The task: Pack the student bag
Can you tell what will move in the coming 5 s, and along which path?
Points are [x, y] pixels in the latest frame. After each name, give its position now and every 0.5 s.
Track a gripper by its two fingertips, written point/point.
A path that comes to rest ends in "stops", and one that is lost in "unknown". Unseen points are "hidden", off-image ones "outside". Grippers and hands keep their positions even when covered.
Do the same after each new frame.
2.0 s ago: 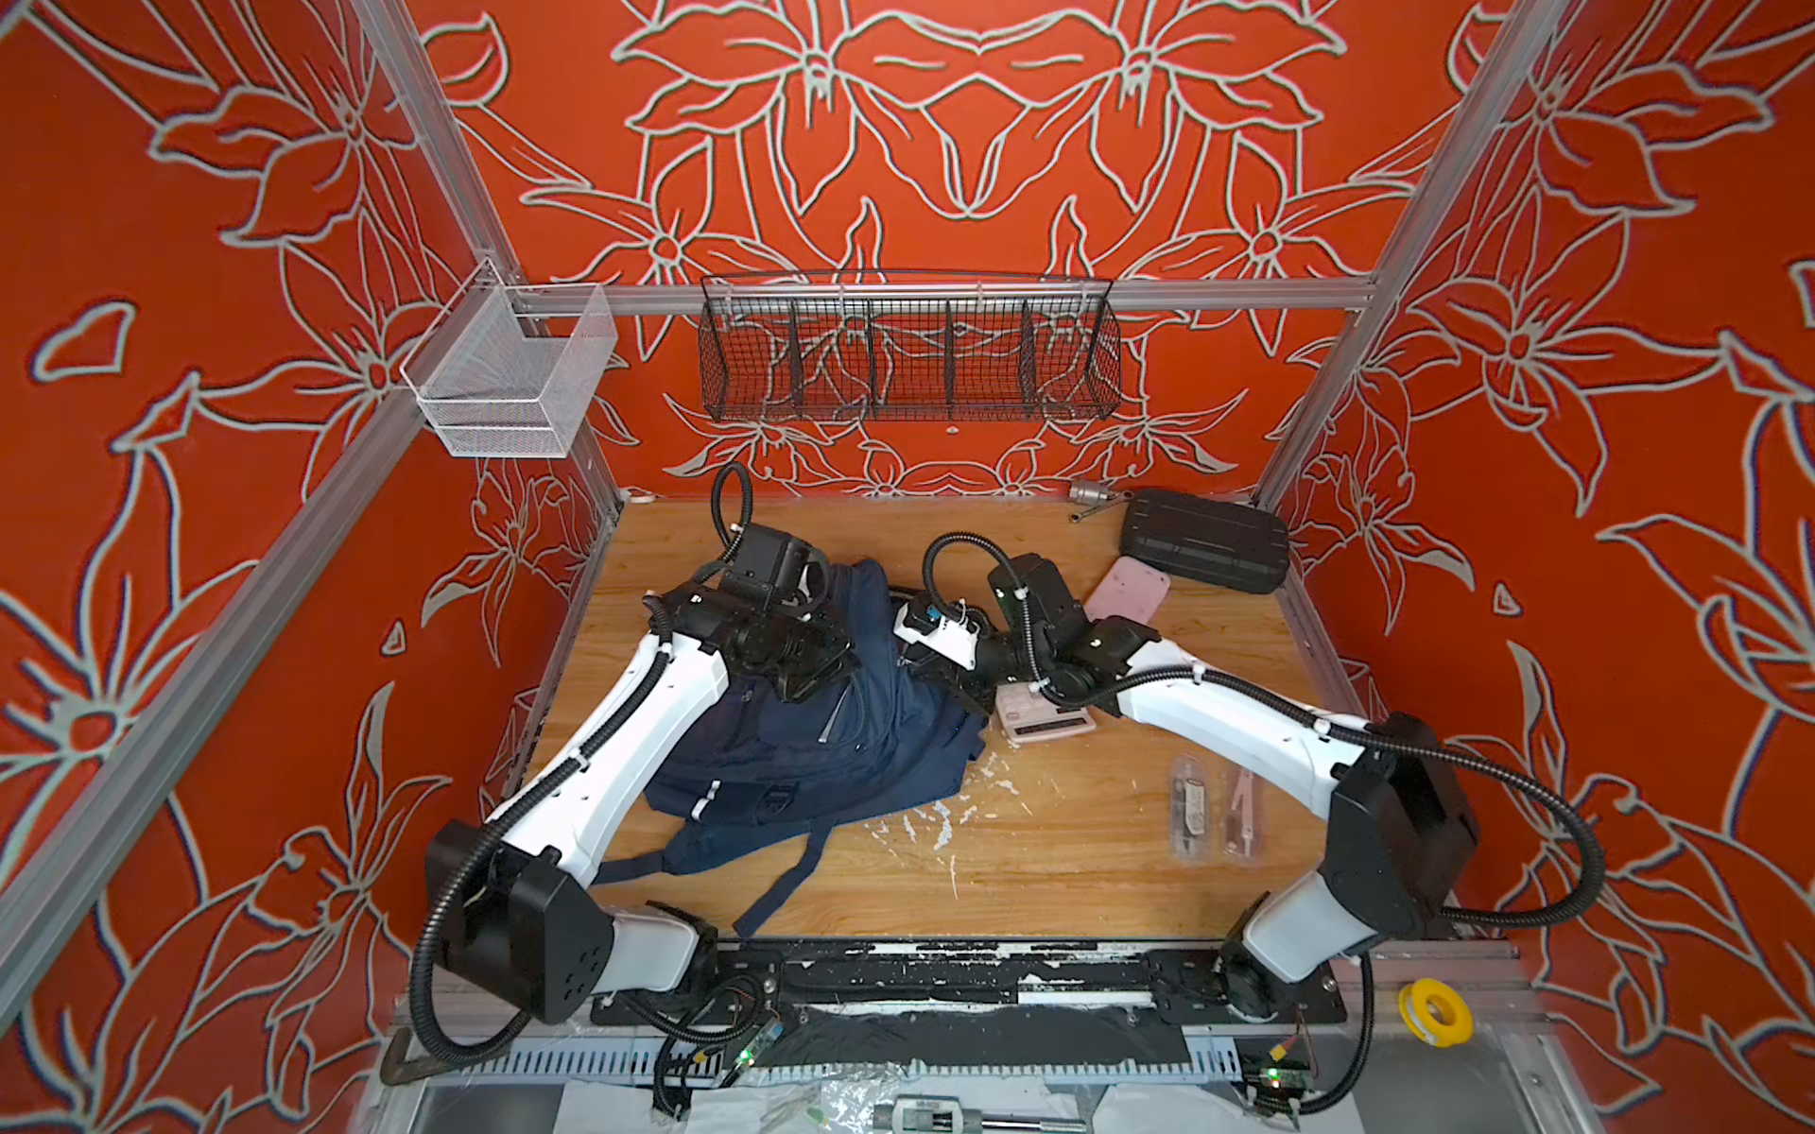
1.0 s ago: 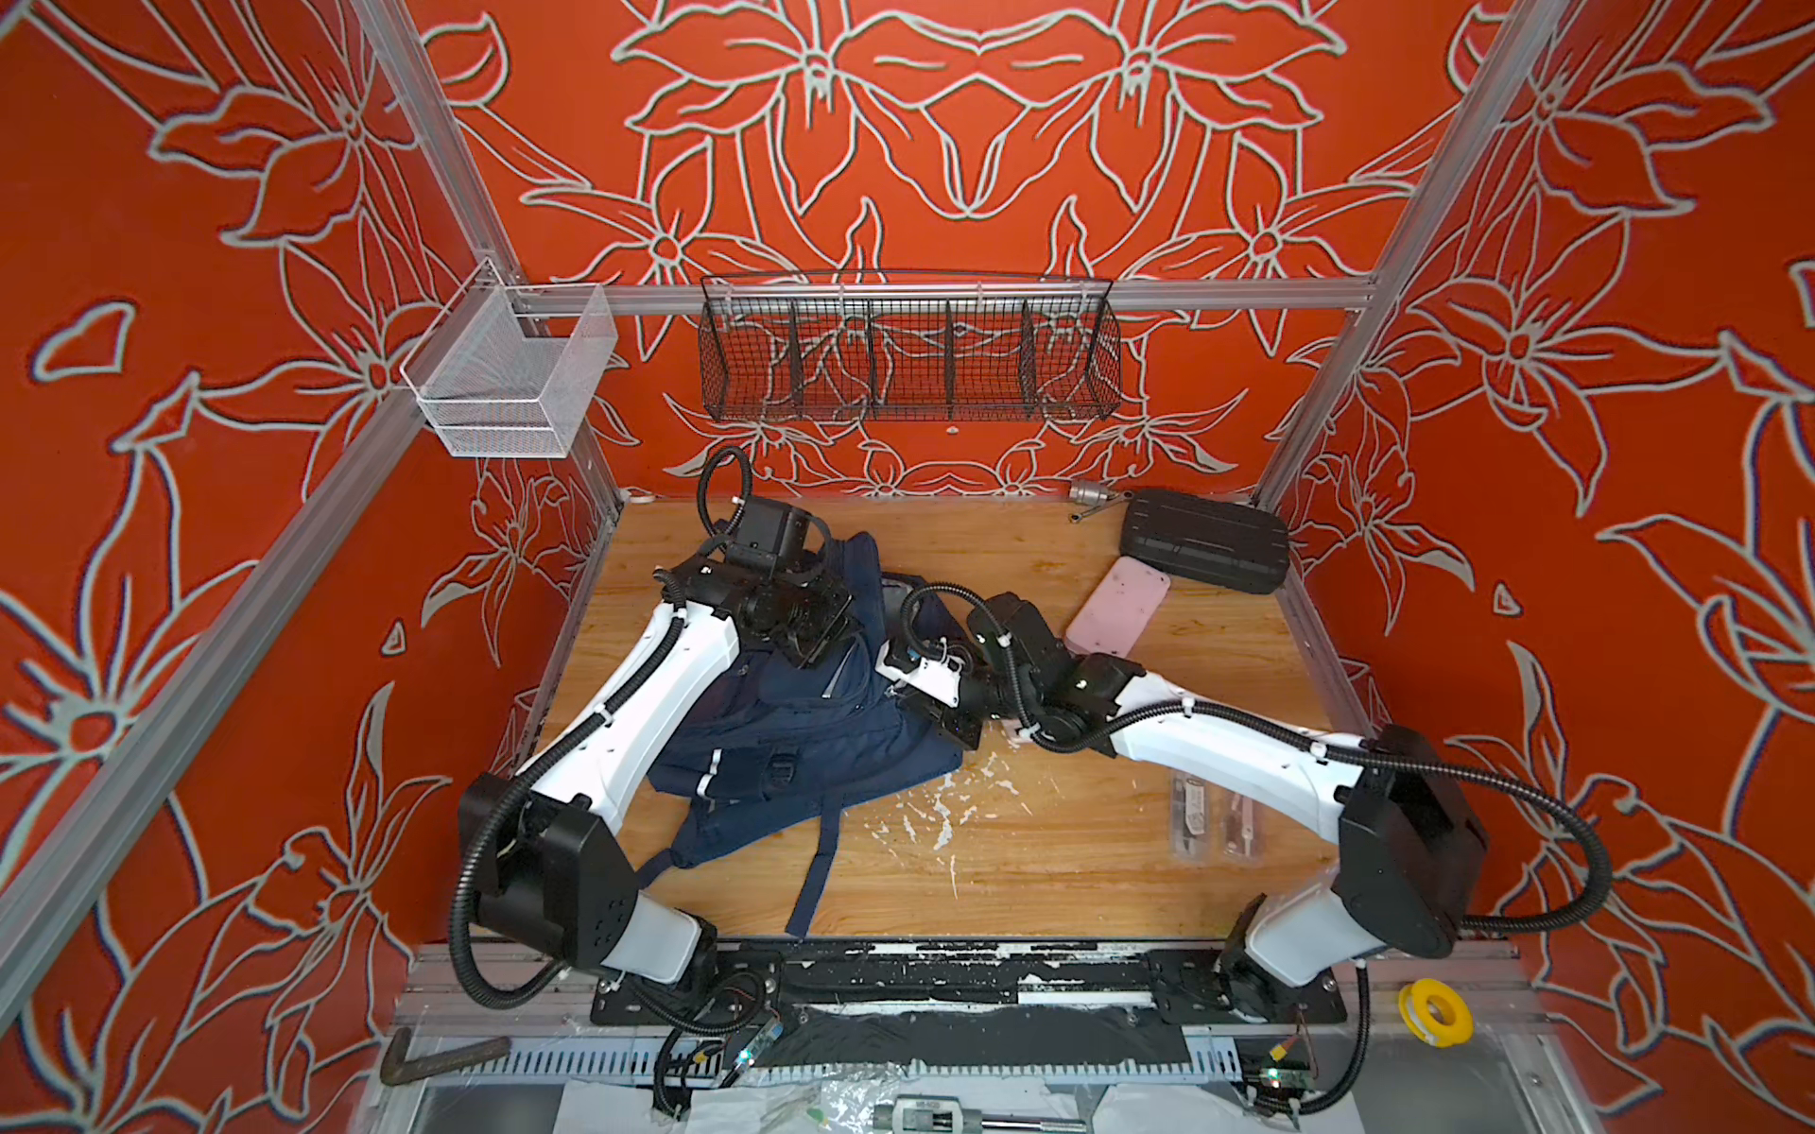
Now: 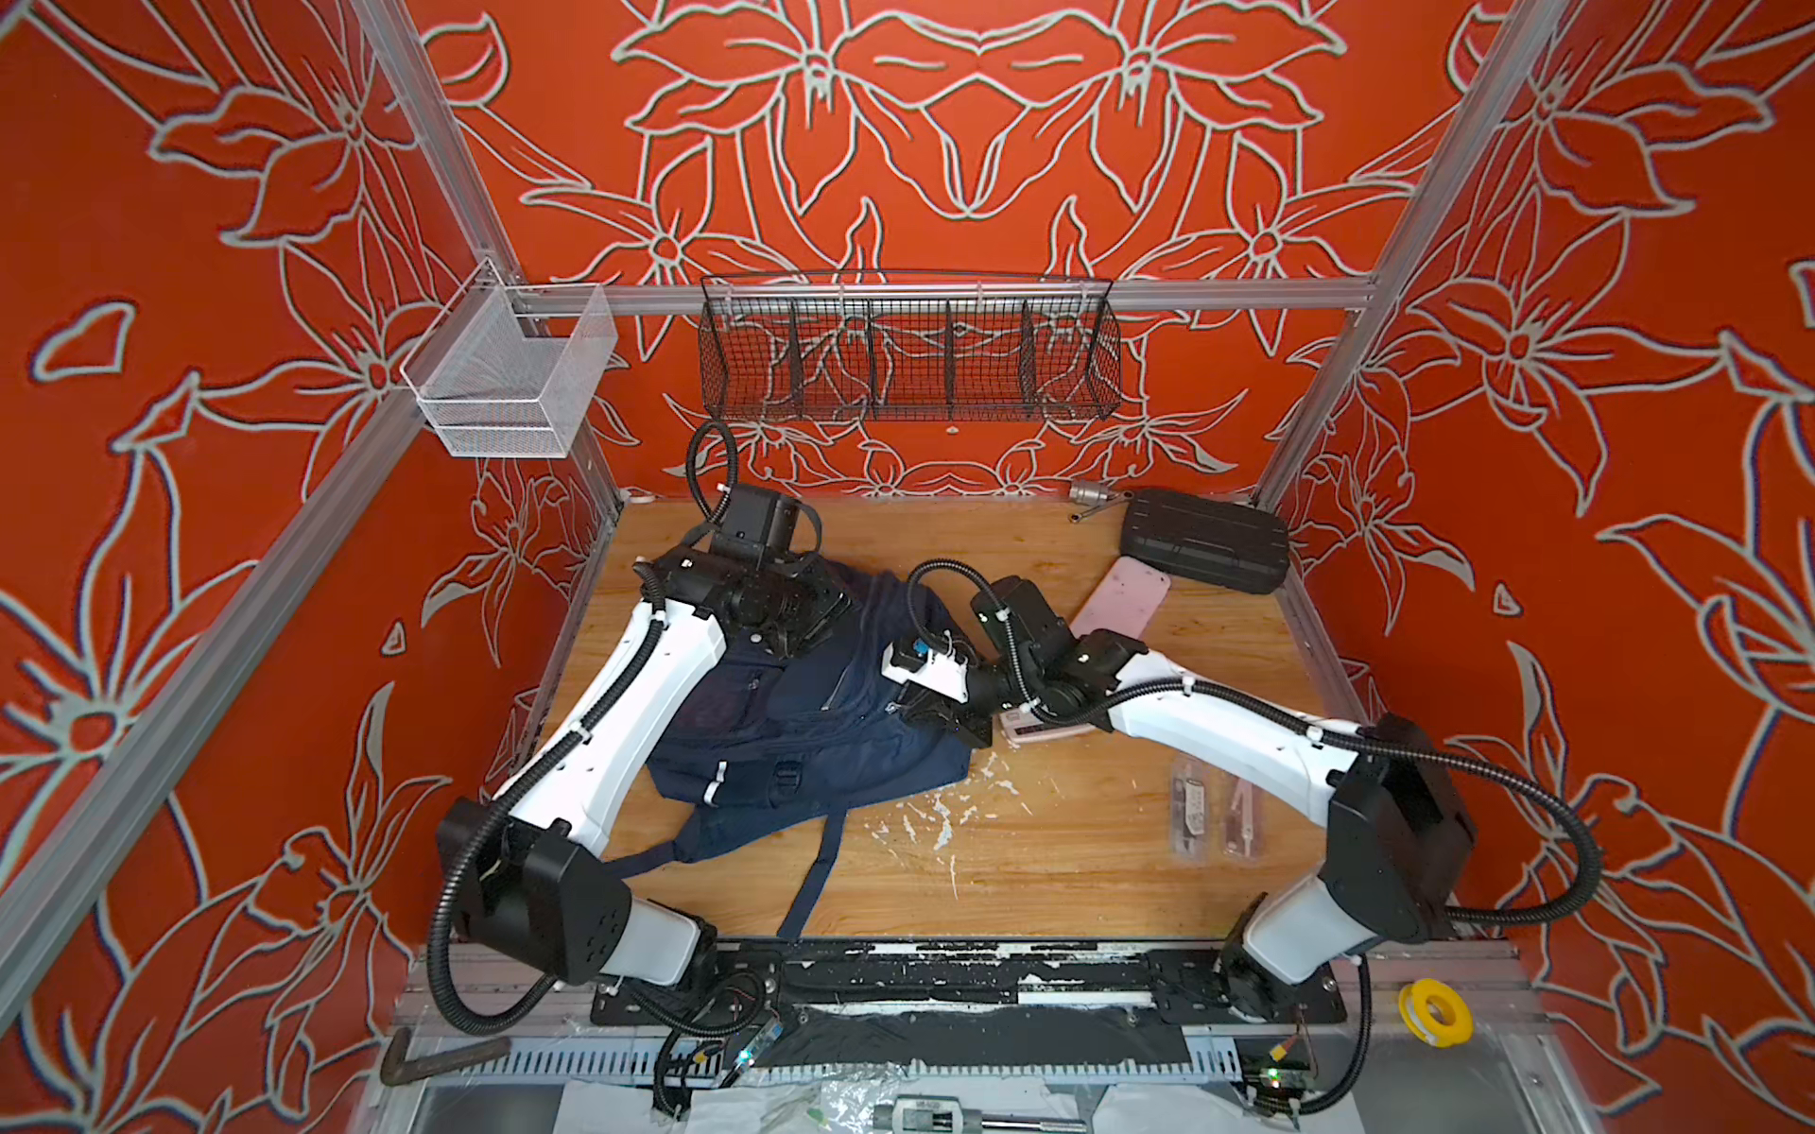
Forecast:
robot's left gripper: [832, 626]/[859, 602] [838, 659]/[881, 654] [839, 689]/[880, 699] [868, 694]/[869, 694] [863, 657]/[864, 656] [856, 630]/[857, 629] [842, 632]/[843, 631] [844, 642]/[845, 641] [861, 639]/[862, 638] [854, 636]/[855, 635] [842, 650]/[850, 640]
robot's right gripper: [901, 721]/[901, 718] [903, 727]/[904, 724] [906, 726]/[907, 723] [910, 727]/[910, 724] [884, 722]/[885, 720] [871, 706]/[872, 703] [851, 711]/[853, 709] [869, 718]/[871, 715] stops

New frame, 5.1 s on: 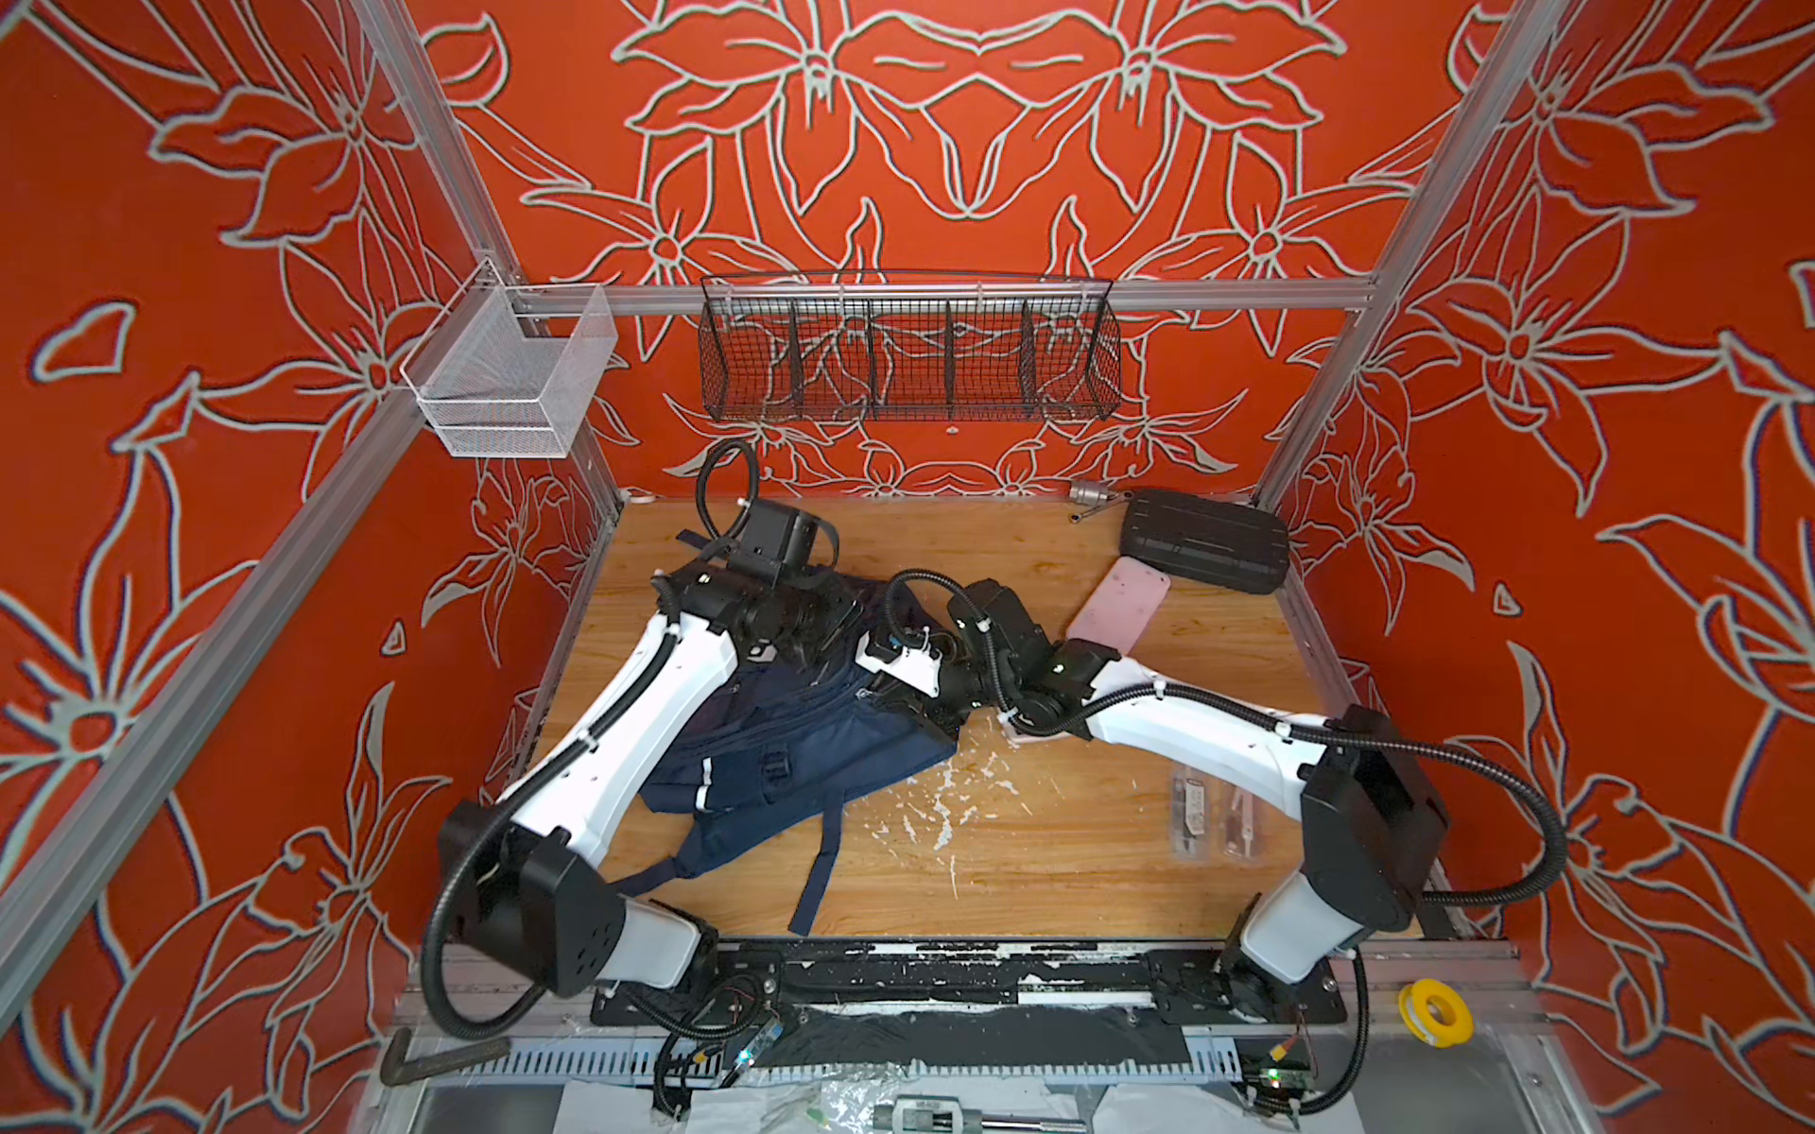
robot's left gripper: [844, 637]/[868, 611] [852, 587]/[893, 572] [869, 636]/[912, 647] [868, 656]/[904, 673] [888, 660]/[889, 660] [868, 603]/[868, 603] [894, 636]/[927, 641] [869, 695]/[904, 712] [868, 713]/[902, 740] [895, 702]/[897, 703] [884, 617]/[885, 617]
robot's right gripper: [871, 708]/[871, 705] [875, 723]/[876, 720] [874, 724]/[874, 721] [874, 725]/[874, 723] [880, 726]/[880, 723] [863, 704]/[864, 701] [868, 756]/[868, 753] [877, 763]/[878, 760] [887, 771]/[887, 768] [884, 762]/[885, 758] [858, 723]/[859, 720]

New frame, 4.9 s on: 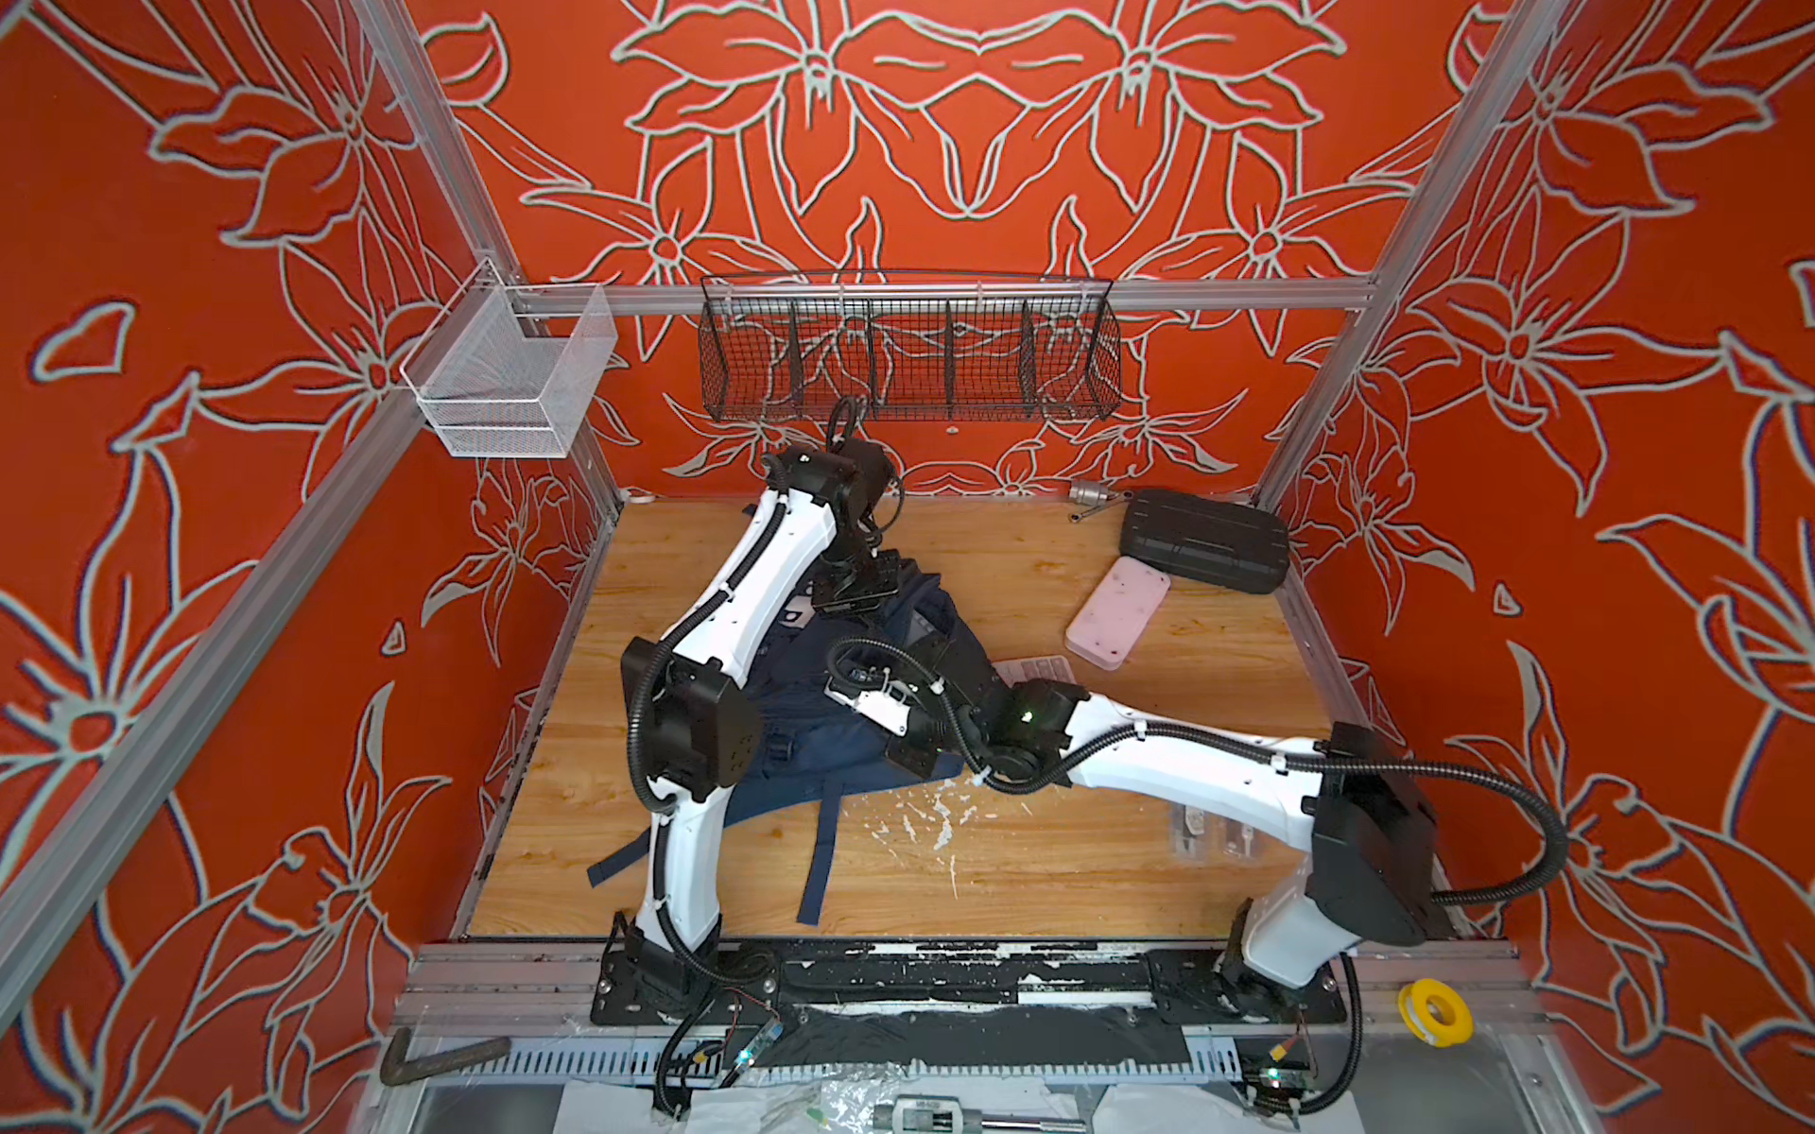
navy blue backpack: [805, 686] [812, 672] [811, 675] [808, 666] [811, 658] [817, 652] [822, 652] [828, 652] [825, 655] [839, 658] [822, 680]
robot's left gripper: [883, 625]/[885, 624] [875, 593]/[876, 592] [830, 585]/[831, 584] [846, 567]/[847, 567] [854, 565]/[855, 564] [864, 563]/[865, 562] [871, 562]/[872, 561] [872, 552]/[873, 551] [868, 563]/[869, 562] [856, 570]/[857, 570] [829, 606]/[830, 605]
robot's right gripper: [862, 728]/[863, 726] [844, 704]/[846, 701] [856, 680]/[857, 677] [866, 674]/[867, 671] [852, 671]/[854, 668] [868, 669]/[870, 667] [843, 683]/[845, 681] [793, 706]/[795, 703] [764, 735]/[774, 717] [818, 789]/[839, 731] [907, 689]/[939, 645]

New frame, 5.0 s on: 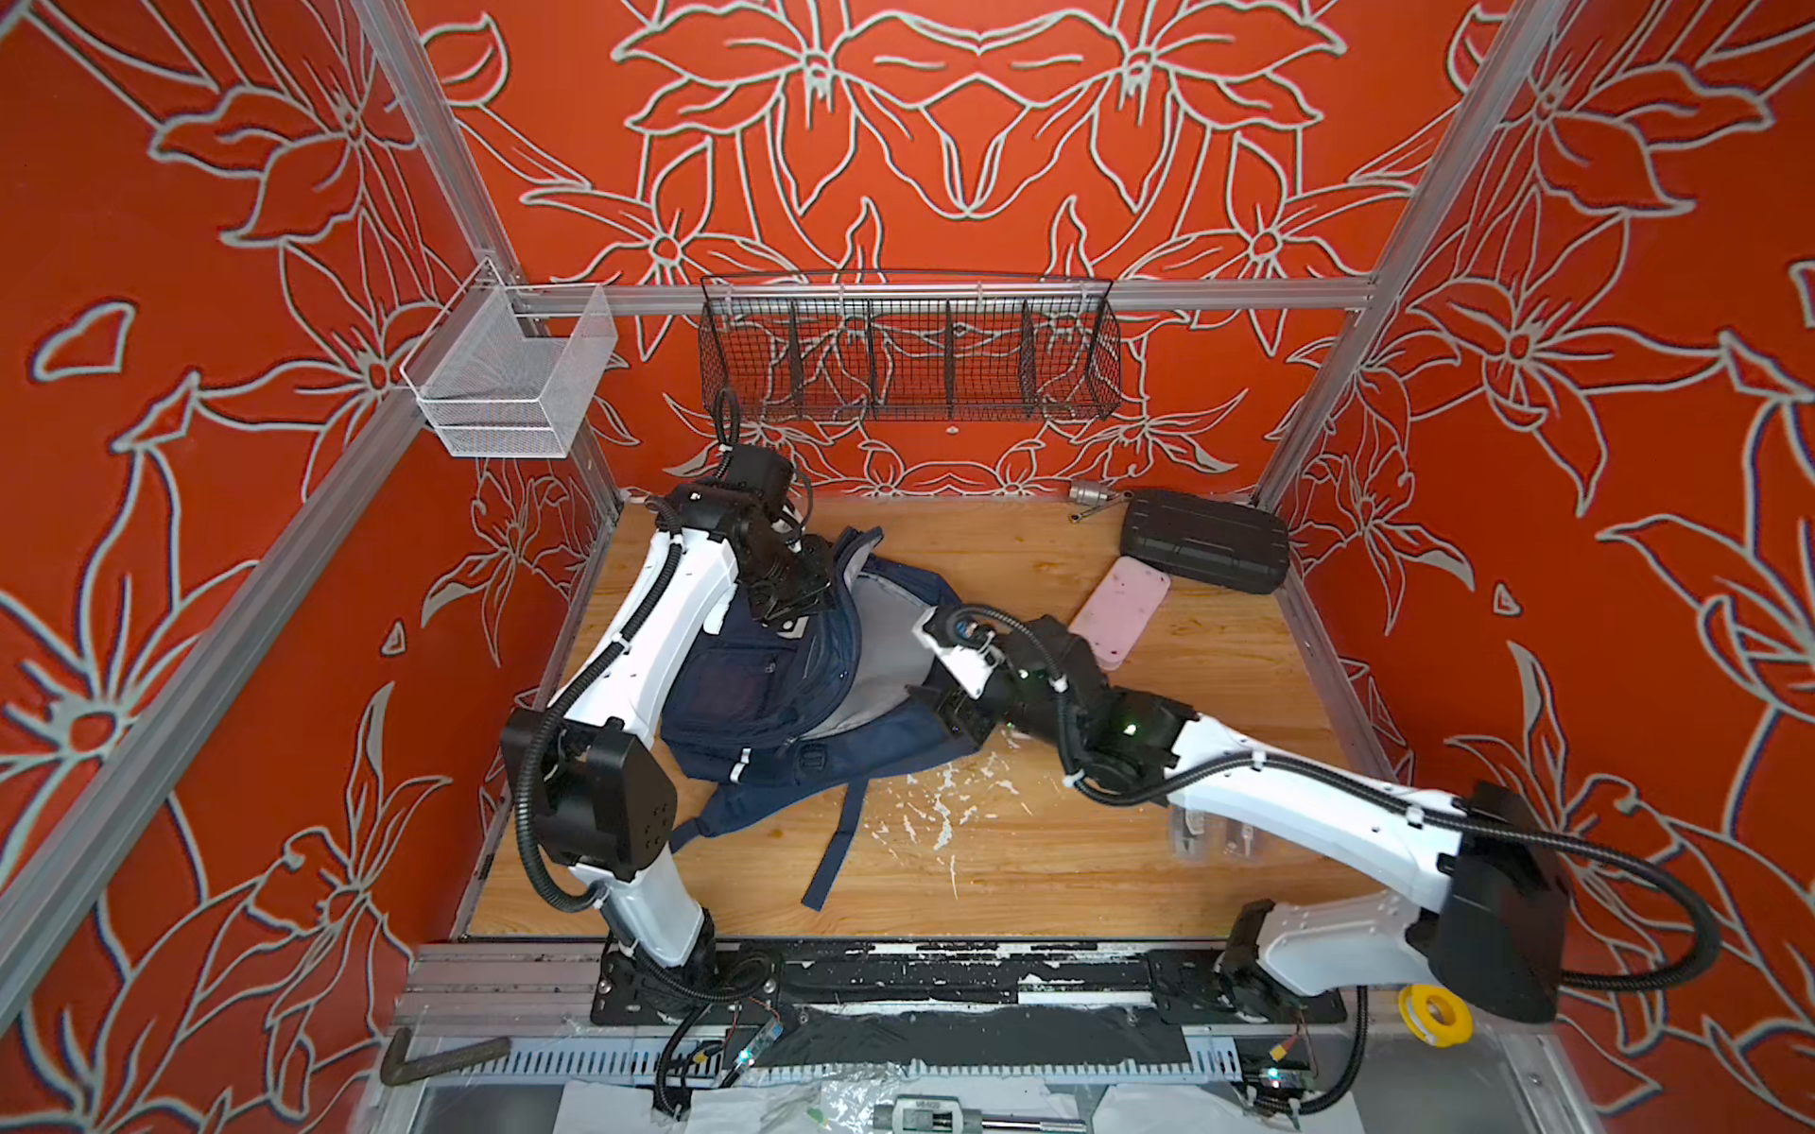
navy blue backpack: [822, 680] [786, 706] [766, 697] [766, 697] [766, 697] [766, 697] [766, 697] [766, 697] [766, 697] [770, 693] [811, 689]
pink calculator: [1047, 697] [1047, 697] [1047, 697] [1047, 697] [1047, 697] [1047, 697] [1036, 695] [1031, 684] [1030, 667] [1003, 653] [955, 636]
robot's left gripper: [829, 606]/[830, 605] [804, 663]/[823, 659] [891, 635]/[929, 634] [897, 644]/[934, 648] [867, 638]/[905, 639] [845, 641]/[883, 641] [816, 646]/[855, 648] [815, 666]/[855, 671] [813, 696]/[850, 708] [824, 694]/[825, 695] [836, 621]/[837, 621]
robot's right gripper: [907, 689]/[939, 645] [1000, 645]/[1041, 626] [1039, 668]/[1081, 685] [1031, 689]/[1059, 721] [1027, 712]/[1051, 748] [1028, 725]/[1045, 752] [1035, 721]/[1042, 733] [1061, 719]/[1065, 724] [1065, 693]/[1069, 697] [1039, 682]/[1044, 684] [989, 649]/[994, 651]

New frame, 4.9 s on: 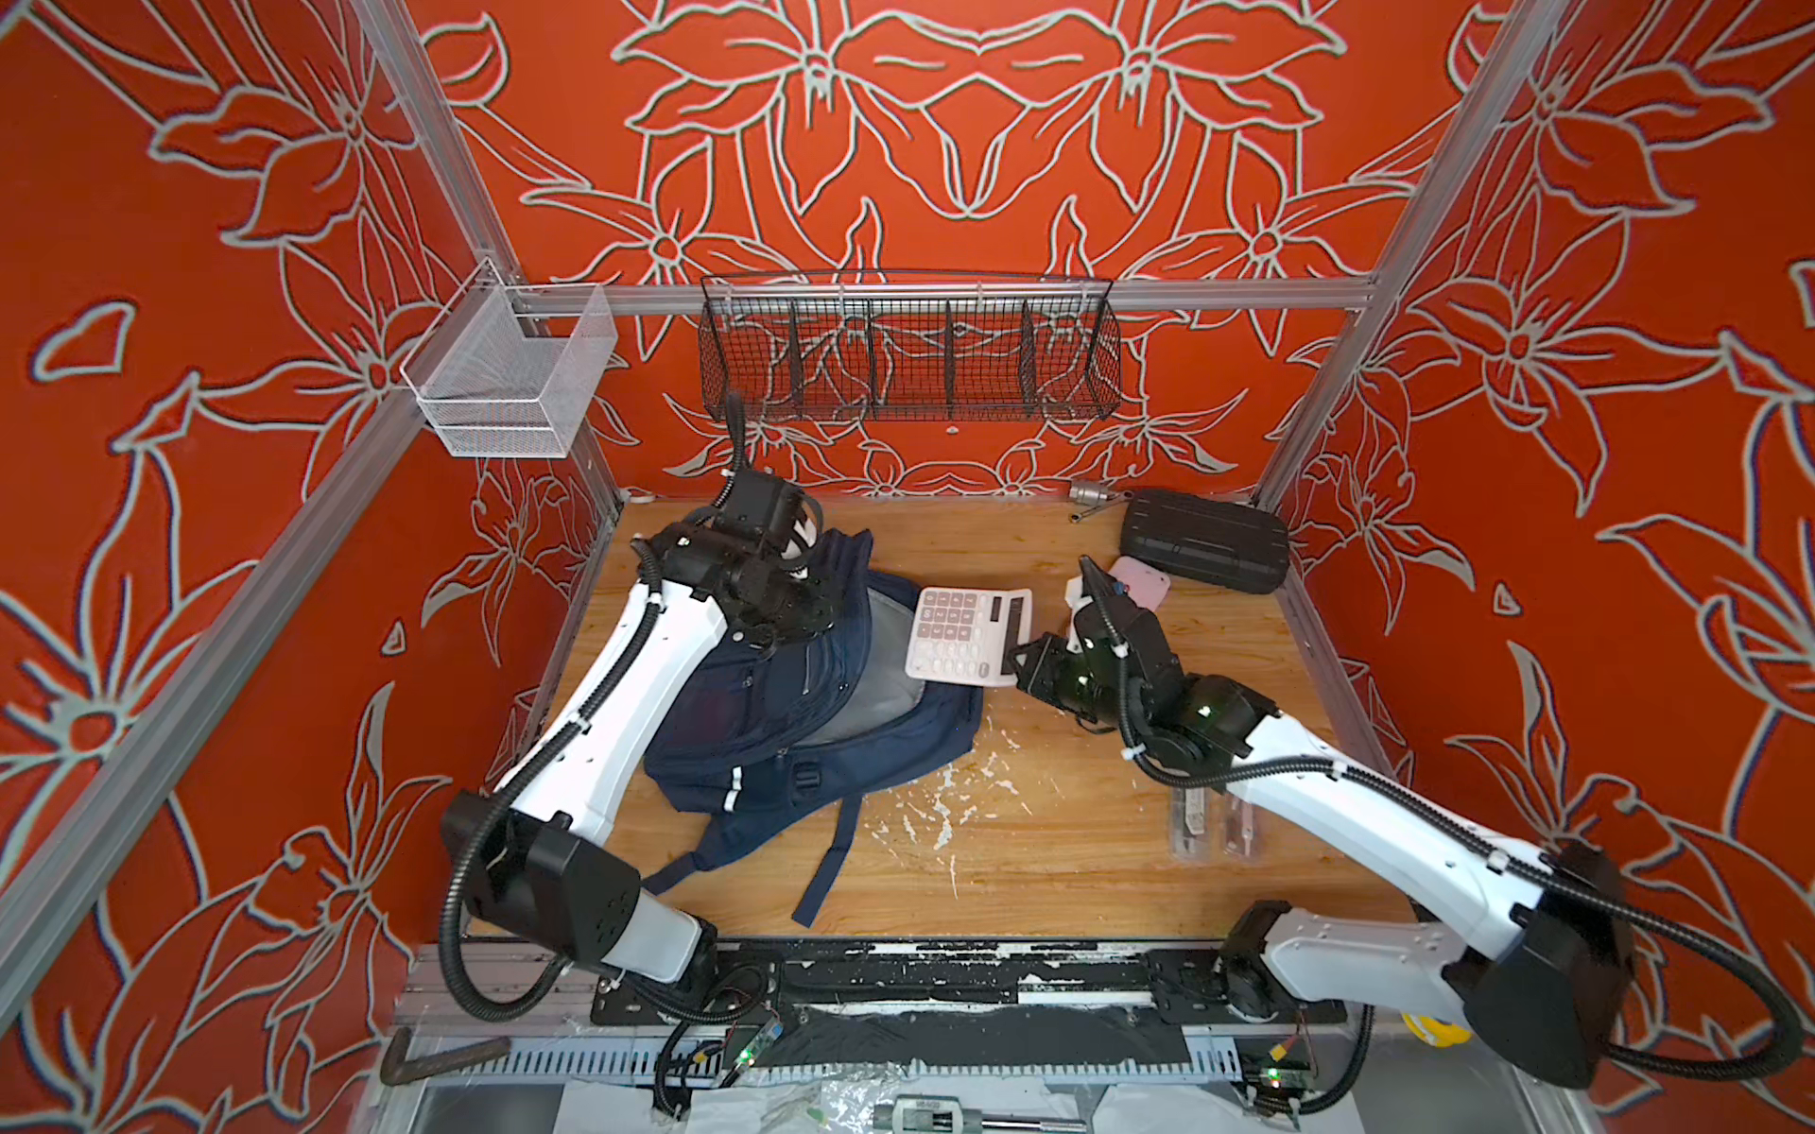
pink calculator: [967, 635] [905, 641] hidden hidden hidden hidden hidden hidden hidden hidden hidden
robot's left gripper: [832, 622]/[833, 622] [846, 621]/[847, 620] [849, 619]/[850, 618] [849, 621]/[850, 621] [855, 636]/[856, 636] stops
robot's right gripper: [1007, 655]/[1012, 657] [944, 651]/[948, 653] [842, 690]/[847, 692] [837, 675]/[882, 688] [968, 653]/[1035, 662] [1084, 629]/[1148, 652] [1075, 609]/[1131, 634] [1076, 615]/[1132, 641] [1074, 615]/[1127, 638] [1070, 640]/[1119, 652] [1058, 656]/[1119, 655]

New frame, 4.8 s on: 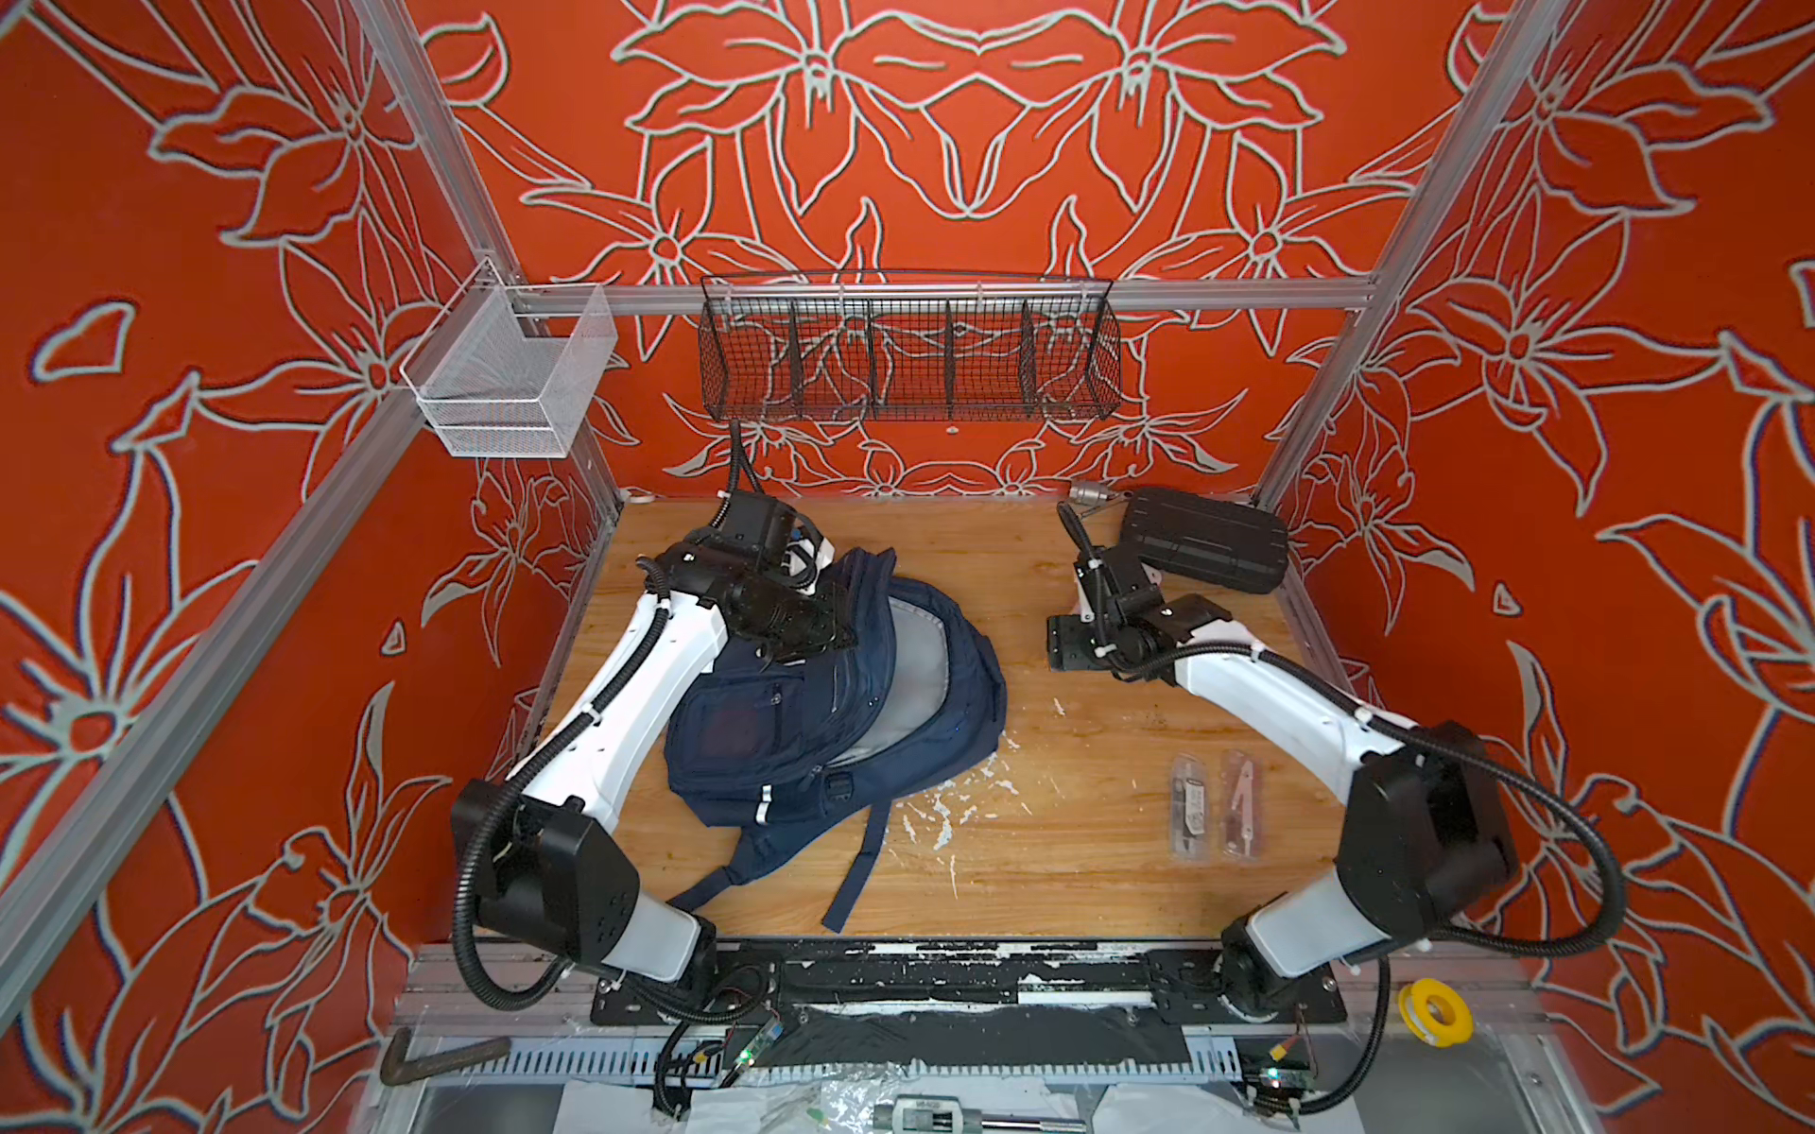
pink pencil case: [1117, 610] [1111, 610] [1107, 608] [1105, 606] [1102, 602] [1089, 595] [988, 619] [926, 662] [897, 686] stops
robot's right gripper: [1048, 645]/[1098, 644] [1072, 628]/[1134, 644] [1072, 616]/[1127, 642] [1063, 610]/[1116, 636] [1060, 616]/[1113, 635] [1053, 619]/[1113, 625] [967, 707]/[1019, 682] [901, 686]/[958, 666] [886, 706]/[939, 677] [926, 686]/[965, 653] [913, 703]/[936, 685]

